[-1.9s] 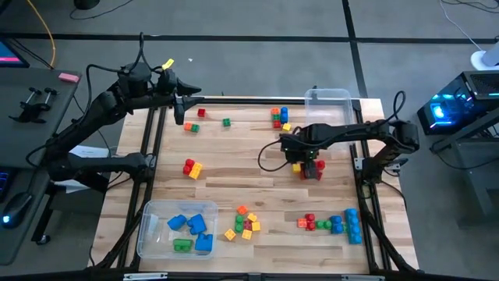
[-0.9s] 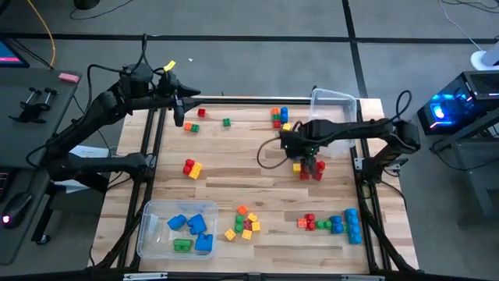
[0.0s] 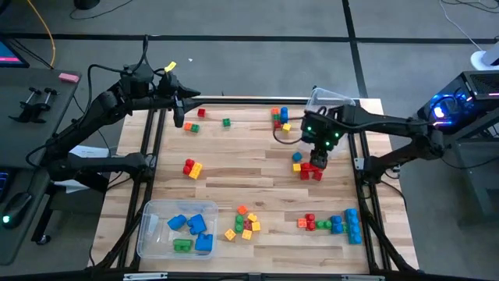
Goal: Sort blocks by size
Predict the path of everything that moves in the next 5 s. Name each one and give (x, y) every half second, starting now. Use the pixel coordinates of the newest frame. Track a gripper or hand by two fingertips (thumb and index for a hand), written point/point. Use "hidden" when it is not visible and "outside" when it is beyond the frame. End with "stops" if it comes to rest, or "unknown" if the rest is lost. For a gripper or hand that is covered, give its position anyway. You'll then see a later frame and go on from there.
long red block: (313, 166) (313, 166) (313, 166) (313, 166) (313, 166) hidden (305, 170) (295, 173) (295, 173) hidden (296, 164)
small yellow block: (296, 167) (296, 167) (296, 167) (296, 167) (296, 167) (296, 167) (289, 169) (278, 172) (278, 172) hidden (274, 173)
left robot hand: (179, 127)/(203, 101) (179, 127)/(203, 101) (179, 127)/(203, 101) (181, 127)/(205, 101) (183, 126)/(207, 102) (183, 126)/(207, 102) (183, 126)/(207, 102) (183, 126)/(207, 102) (183, 126)/(207, 103) (181, 133)/(208, 113) (176, 136)/(208, 112)
right robot hand: (318, 167)/(315, 158) (327, 168)/(324, 158) (331, 163)/(327, 155) (331, 163)/(327, 155) (307, 162)/(302, 154) (310, 177)/(306, 163) (307, 179)/(303, 163) (301, 182)/(296, 166) (302, 187)/(294, 168) (299, 189)/(292, 169) (296, 185)/(290, 165)
robot's left gripper: (200, 94)/(203, 101) (200, 94)/(203, 101) (200, 94)/(203, 101) (202, 94)/(204, 102) (203, 95)/(206, 102) (203, 96)/(206, 103) (203, 96)/(206, 103) (203, 96)/(206, 103) (203, 97)/(206, 103) (205, 107)/(207, 114) (212, 111)/(211, 120)
robot's right gripper: (312, 159)/(315, 151) (328, 156)/(332, 147) (336, 148)/(341, 139) (334, 148)/(338, 139) (305, 146)/(311, 141) (320, 159)/(320, 159) (313, 161)/(314, 161) (288, 158)/(288, 158) (289, 171)/(288, 161) (288, 178)/(286, 167) (287, 175)/(286, 169)

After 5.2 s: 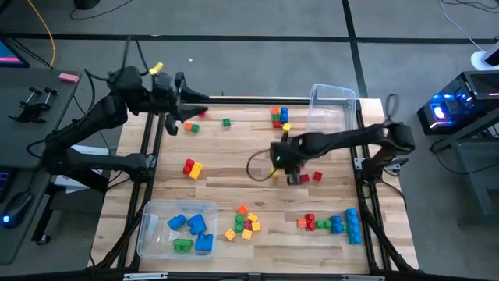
long red block: (296, 164) hidden (324, 122) (319, 124) stops
long blue block: (352, 226) (352, 226) (352, 226) (352, 226) (352, 226) (352, 226) (351, 224) (349, 221) (327, 195) (333, 111) (331, 123)
left robot hand: (173, 135)/(208, 108) (179, 132)/(211, 102) (192, 136)/(225, 112) (193, 136)/(225, 112) (193, 136)/(225, 112) stops
right robot hand: (294, 183)/(290, 162) (316, 124)/(318, 108) (319, 117)/(325, 107) (309, 166)/(310, 151) (333, 211)/(343, 202) (341, 220)/(356, 215) (340, 217)/(356, 213) (338, 215)/(354, 210) (317, 191)/(333, 187) (321, 117)/(337, 112) (319, 119)/(338, 117)
robot's left gripper: (209, 98)/(208, 107) (213, 92)/(213, 102) (226, 104)/(225, 112) (226, 102)/(225, 111) (226, 102)/(225, 111) stops
robot's right gripper: (285, 167)/(284, 161) (320, 100)/(326, 95) (323, 101)/(337, 96) (295, 155)/(304, 146) (338, 220)/(353, 214) (345, 222)/(360, 217) (346, 219)/(359, 215) (349, 218)/(355, 216) (323, 182)/(329, 180) (333, 103)/(340, 102) (329, 117)/(339, 116)

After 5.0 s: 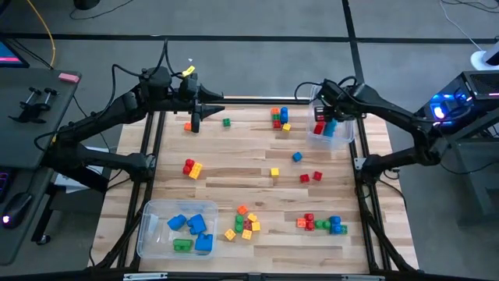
medium blue block: (335, 225) (335, 225) (335, 225) (335, 225) (335, 225) (334, 225) (321, 193) hidden (327, 125) (325, 126) (324, 128)
right robot hand: (319, 119)/(338, 117) (320, 156)/(337, 153) (321, 192)/(335, 188) (325, 211)/(340, 209) (327, 219)/(343, 217) (326, 221)/(341, 219) (317, 186)/(328, 193) (333, 128)/(339, 138) (328, 118)/(333, 128) (325, 146)/(327, 158) (323, 181)/(322, 195)
robot's right gripper: (329, 117)/(339, 116) (320, 109)/(330, 106) (321, 186)/(331, 182) (330, 219)/(342, 220) (331, 219)/(342, 220) (328, 221)/(338, 222) (320, 197)/(327, 198) (350, 117)/(356, 119) (330, 113)/(344, 115) (302, 181)/(310, 174) (319, 229)/(323, 214)

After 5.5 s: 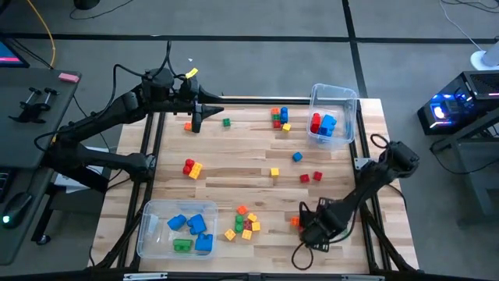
medium green block: hidden hidden hidden (339, 123) (338, 126) (333, 140) stops
medium red block: (302, 222) (302, 222) (302, 222) (302, 222) (302, 222) (302, 222) (302, 222) (302, 222) (302, 222) (303, 211) (312, 177)
right robot hand: (321, 216)/(317, 231) (322, 213)/(318, 228) (328, 178)/(321, 191) (342, 120)/(332, 132) (329, 126)/(327, 123) (305, 181)/(309, 168) (304, 212)/(297, 206) (310, 217)/(295, 217) (310, 219)/(296, 218) (310, 207)/(296, 207) (315, 168)/(310, 169)
robot's right gripper: (318, 235)/(321, 220) (316, 238)/(318, 224) (331, 194)/(334, 188) (342, 116)/(349, 116) (328, 112)/(339, 112) (292, 183)/(299, 178) (298, 216)/(310, 215) (298, 217)/(309, 217) (297, 217)/(308, 219) (301, 215)/(308, 215) (304, 135)/(309, 135)

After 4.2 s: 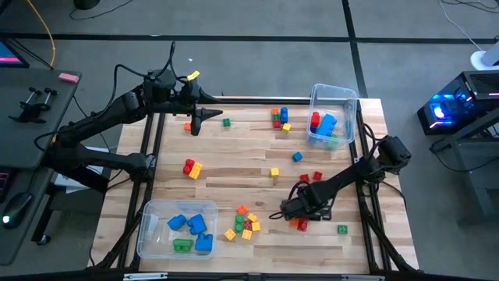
medium red block: (302, 222) (303, 204) (317, 159) (328, 126) (327, 134) stops
medium blue block: (284, 115) (284, 115) (284, 115) (284, 115) (284, 115) (284, 115) (285, 115) (286, 115) (292, 106) (301, 89) (315, 99)
left robot hand: (195, 135)/(223, 112) (195, 135)/(223, 112) (200, 139)/(228, 122) (200, 140)/(228, 124) (182, 131)/(210, 105) (184, 134)/(210, 112) stops
right robot hand: (310, 219)/(296, 219) (310, 199)/(296, 200) (318, 147)/(318, 149) (317, 104)/(330, 106) (288, 94)/(302, 94) (267, 98)/(287, 98) (271, 104)/(289, 103) (274, 109)/(292, 107) (279, 105)/(297, 101) (285, 94)/(304, 86) (301, 98)/(319, 94)
robot's left gripper: (221, 103)/(223, 111) (221, 102)/(223, 111) (227, 110)/(229, 117) (227, 119)/(227, 125) (207, 97)/(209, 105) (208, 104)/(210, 111) stops
robot's right gripper: (298, 217)/(308, 219) (298, 197)/(304, 197) (325, 108)/(331, 109) (325, 93)/(337, 97) (284, 93)/(295, 94) (275, 100)/(286, 97) (279, 107)/(290, 105) (279, 114)/(290, 112) (282, 112)/(288, 110) (289, 79)/(295, 76) (327, 102)/(333, 100)

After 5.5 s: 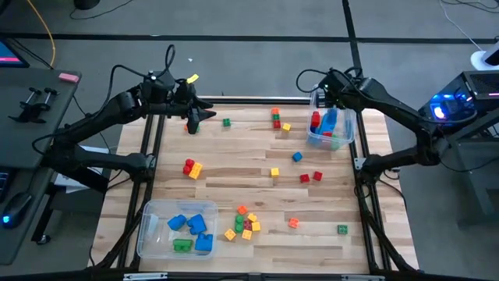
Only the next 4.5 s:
left robot hand: (192, 133)/(216, 113) (192, 133)/(216, 113) (192, 133)/(216, 113) (192, 133)/(216, 113) (200, 138)/(223, 121) (198, 141)/(221, 125) stops
right robot hand: (320, 106)/(337, 108) (311, 112)/(321, 105) (296, 155)/(274, 134) (296, 163)/(271, 142) (279, 194)/(257, 181) (272, 214)/(249, 205) (271, 230)/(246, 219) (266, 232)/(243, 221) stops
robot's left gripper: (213, 106)/(216, 113) (213, 107)/(216, 113) (213, 107)/(215, 113) (213, 107)/(216, 114) (219, 115)/(222, 121) (218, 119)/(220, 125) stops
robot's right gripper: (331, 99)/(342, 99) (315, 103)/(327, 100) (274, 134)/(279, 125) (270, 143)/(273, 133) (254, 183)/(249, 171) (246, 209)/(238, 200) (245, 229)/(236, 220) (238, 226)/(236, 224) (236, 225)/(235, 225) (236, 222)/(236, 222)

